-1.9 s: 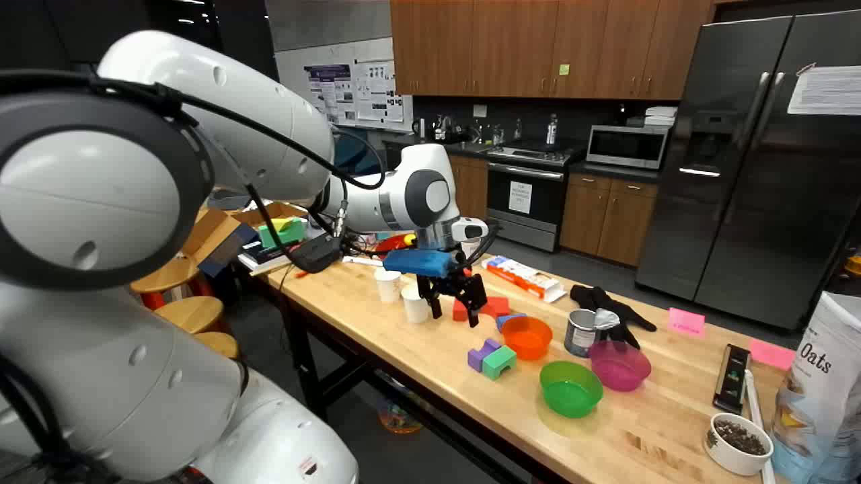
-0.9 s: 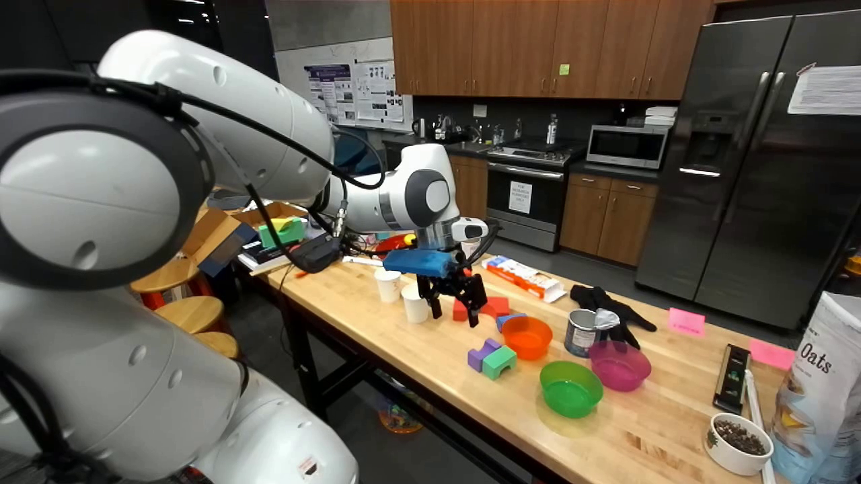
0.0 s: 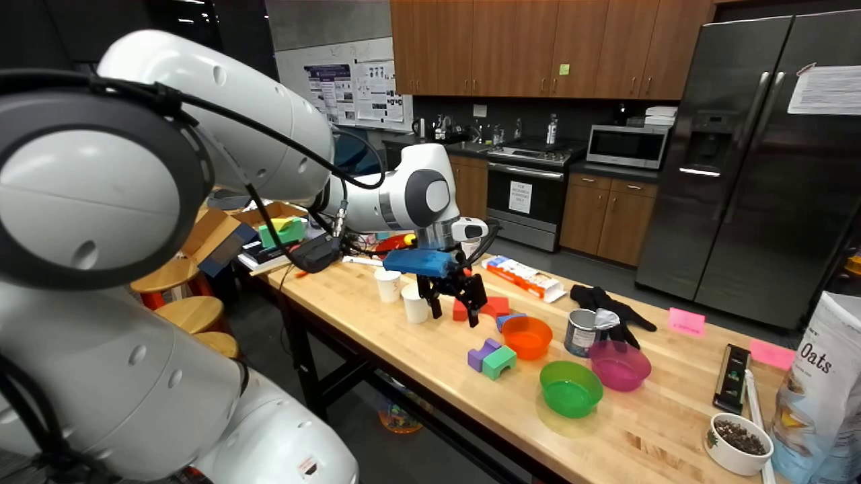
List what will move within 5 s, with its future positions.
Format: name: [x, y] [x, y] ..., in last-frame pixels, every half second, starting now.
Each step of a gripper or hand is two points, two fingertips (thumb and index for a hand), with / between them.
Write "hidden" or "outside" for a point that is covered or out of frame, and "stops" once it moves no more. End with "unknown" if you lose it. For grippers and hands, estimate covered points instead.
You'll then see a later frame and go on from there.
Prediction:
gripper: [475, 326]/[441, 319] [475, 326]/[441, 319] [479, 312]/[445, 305] [494, 244]/[457, 244] [486, 244]/[450, 241] [471, 264]/[438, 258] [448, 272]/[416, 263] [450, 288]/[420, 276] [448, 296]/[419, 285] [443, 305]/[414, 293] [440, 303]/[421, 295]

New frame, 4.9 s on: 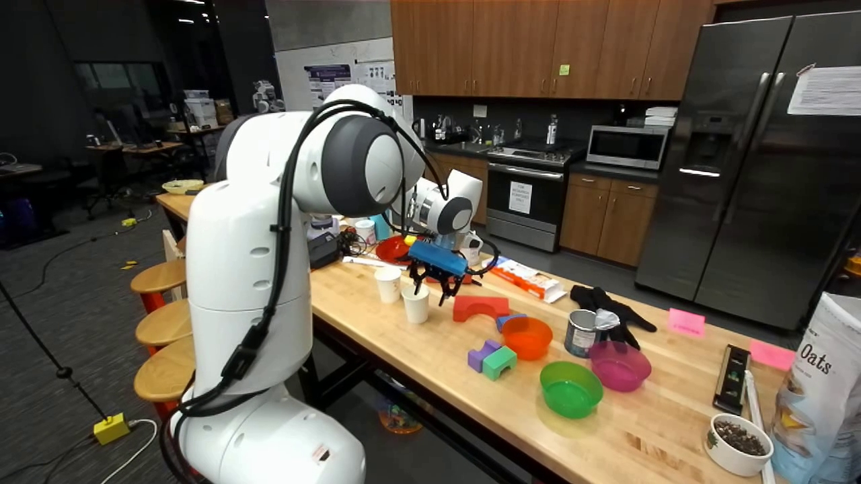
white paper cup: [416, 304] [419, 304] [421, 301] [438, 289] [454, 264] [460, 244] [460, 231] [456, 226] [452, 226] [449, 223] [438, 204]
gripper: [441, 305]/[418, 295] [436, 298]/[429, 295] [434, 293]/[433, 293] [448, 285]/[447, 285] [467, 251]/[465, 251] [469, 234]/[468, 234] [471, 219]/[470, 219] [467, 214]/[466, 214] [461, 216]/[460, 216] [460, 215]/[459, 215] [450, 190]/[449, 190]

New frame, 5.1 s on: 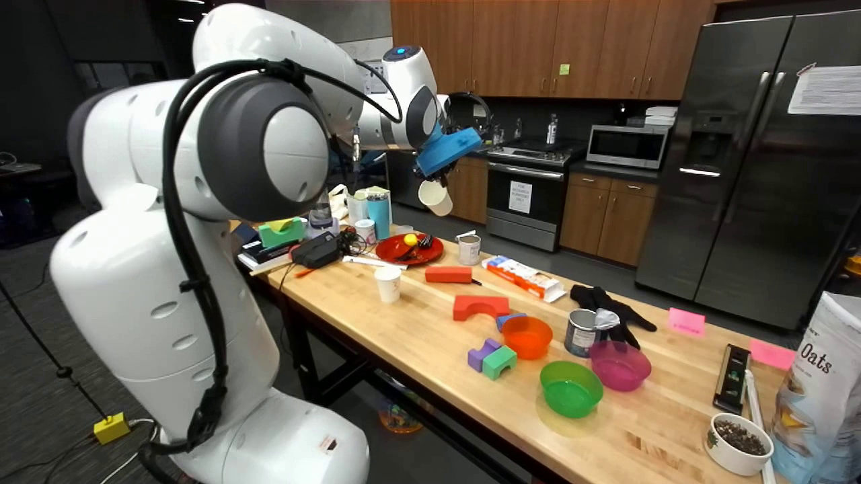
white paper cup: [435, 198] [413, 198] [387, 208] [371, 222] [382, 221] [393, 219] [397, 221] [382, 226] [376, 232] [384, 233] [398, 228]
human hand on the left: outside outside outside outside outside outside [468, 242]/[464, 247] [587, 266]/[582, 271] [774, 331]/[768, 338] outside outside
human hand on the right: outside outside outside outside outside outside [518, 212]/[522, 215] [633, 237]/[636, 241] outside outside outside
gripper: [445, 186]/[444, 186] [425, 185]/[425, 186] [398, 197]/[397, 197] [384, 210]/[384, 211] [393, 211]/[393, 211] [409, 206]/[408, 207] [409, 208]/[409, 209] [397, 215]/[396, 215] [389, 219]/[389, 219] [399, 219]/[398, 219] [409, 215]/[408, 215]

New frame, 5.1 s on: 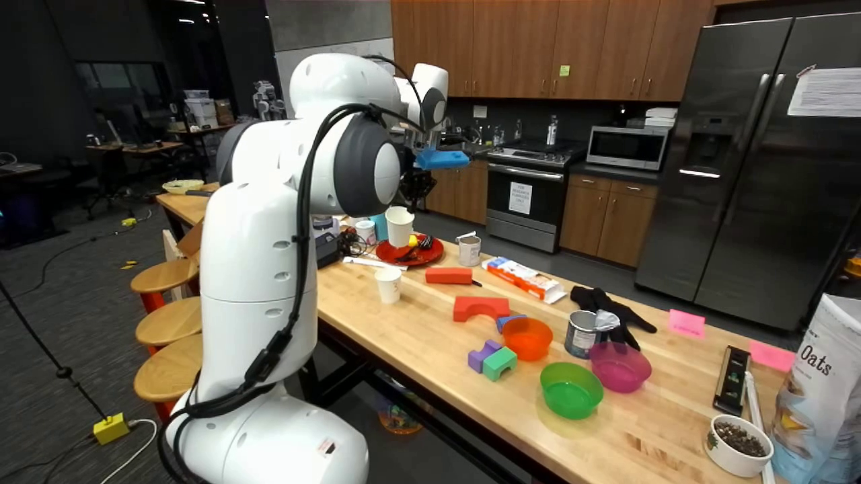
white paper cup: [400, 227] [415, 207] [430, 187] [424, 192] [418, 197] [415, 199] [411, 202] [397, 218] [385, 228] [373, 234] [366, 237]
gripper: [412, 213]/[411, 213] [452, 169]/[451, 169] [444, 167]/[444, 167] [434, 180]/[433, 181] [427, 186]/[427, 186] [424, 186]/[424, 186] [424, 188]/[423, 188] [409, 205]/[409, 205] [400, 215]/[400, 216] [389, 221]/[389, 221] [381, 229]/[380, 229]

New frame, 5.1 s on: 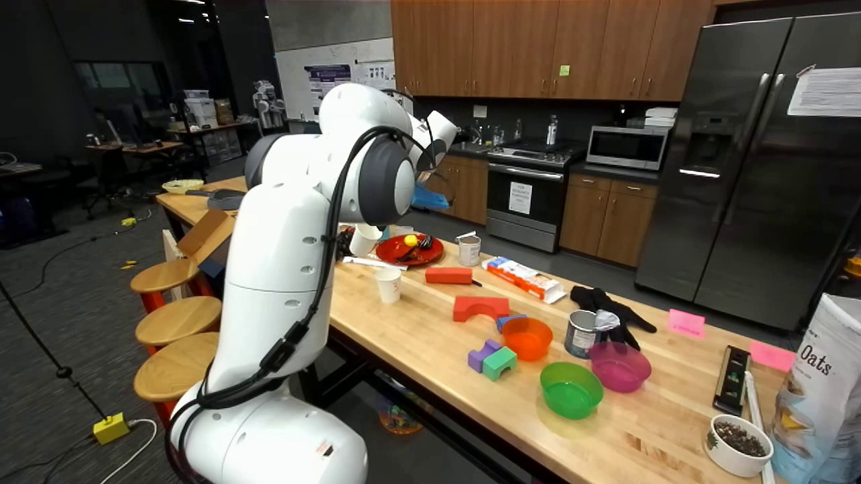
white paper cup: [365, 238] [365, 239] [363, 241] [367, 244] [377, 246] [383, 247] [386, 249] [386, 252] [386, 257] [386, 268] [386, 268]
gripper: [381, 230]/[380, 230] [382, 230]/[381, 230] [380, 231]/[380, 231] [380, 233]/[380, 233] [393, 232]/[392, 232] [400, 232]/[399, 232] [400, 234]/[400, 234] [400, 235]/[399, 235] [400, 238]/[397, 237] [407, 238]/[388, 234] [412, 234]/[384, 230]

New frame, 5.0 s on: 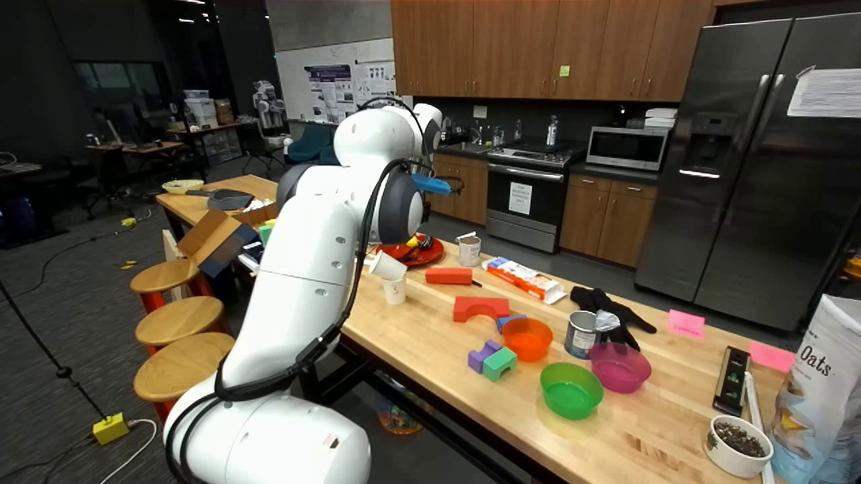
gripper: [412, 234]/[384, 230] [410, 233]/[383, 228] [408, 224]/[381, 220] [404, 220]/[377, 217] [386, 212]/[360, 212] [357, 211]/[333, 221] [327, 224]/[305, 240] [308, 247]/[282, 263] [293, 260]/[264, 274] [266, 265]/[233, 277] [250, 272]/[217, 282]

